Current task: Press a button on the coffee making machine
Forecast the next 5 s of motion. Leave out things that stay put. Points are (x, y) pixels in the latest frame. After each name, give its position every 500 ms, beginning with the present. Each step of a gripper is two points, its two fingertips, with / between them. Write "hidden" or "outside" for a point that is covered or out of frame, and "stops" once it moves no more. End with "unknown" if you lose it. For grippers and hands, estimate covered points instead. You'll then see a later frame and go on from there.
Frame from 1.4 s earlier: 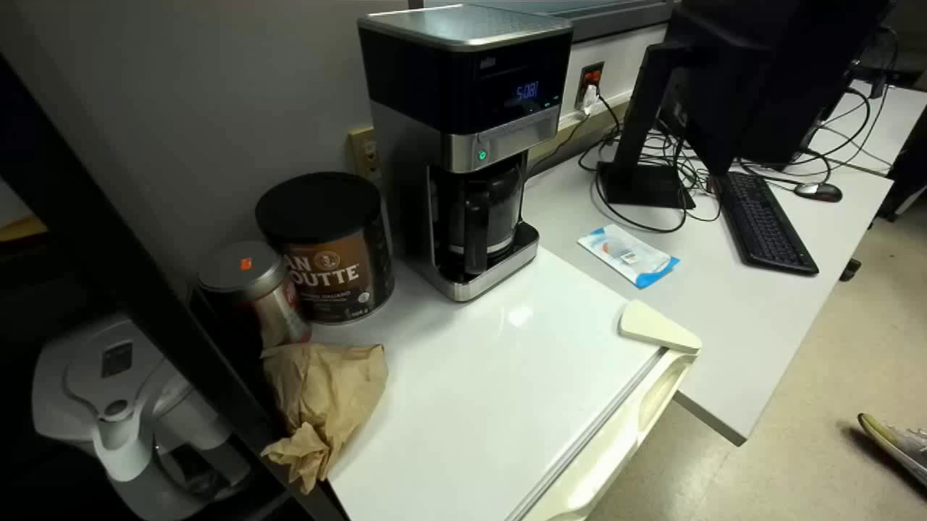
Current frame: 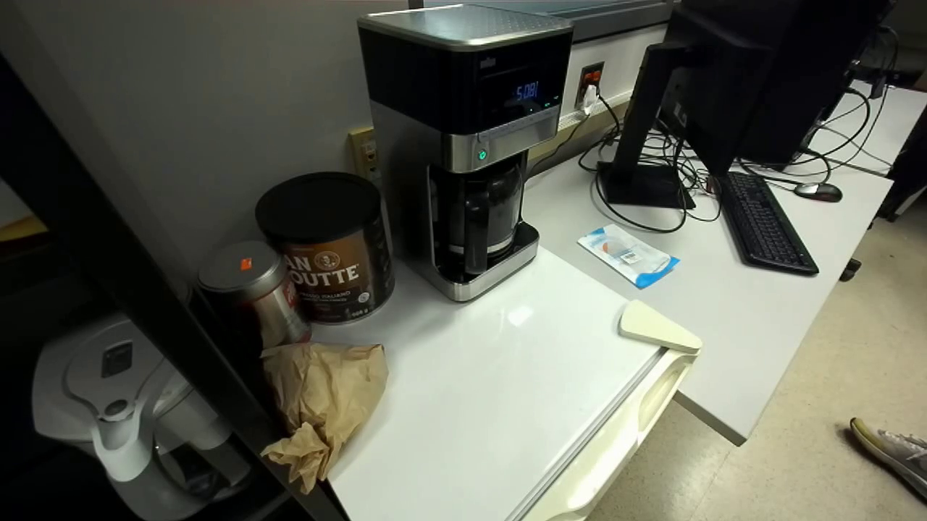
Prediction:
gripper: outside outside (848, 87)/(862, 117) (782, 56)/(782, 57) (719, 66)/(720, 67) (673, 82)/(673, 83) (637, 101)/(637, 102) (602, 112)/(602, 113) (576, 115)/(576, 116) (563, 118)/(563, 119) (557, 117)/(557, 118)

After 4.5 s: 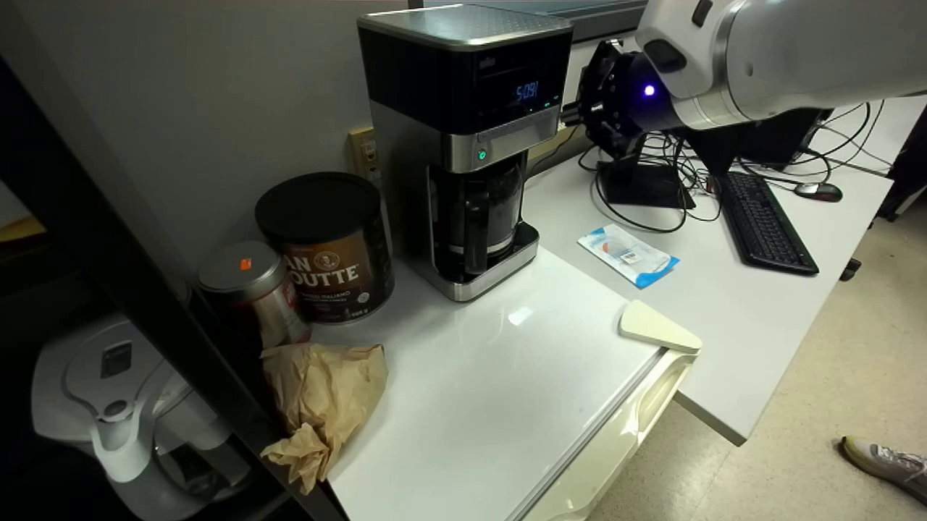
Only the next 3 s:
gripper: (563, 118)/(564, 119) (557, 118)/(557, 119) (556, 117)/(556, 118) (553, 132)/(553, 133) (562, 139)/(562, 140) (583, 143)/(584, 144) (603, 146)/(603, 147)

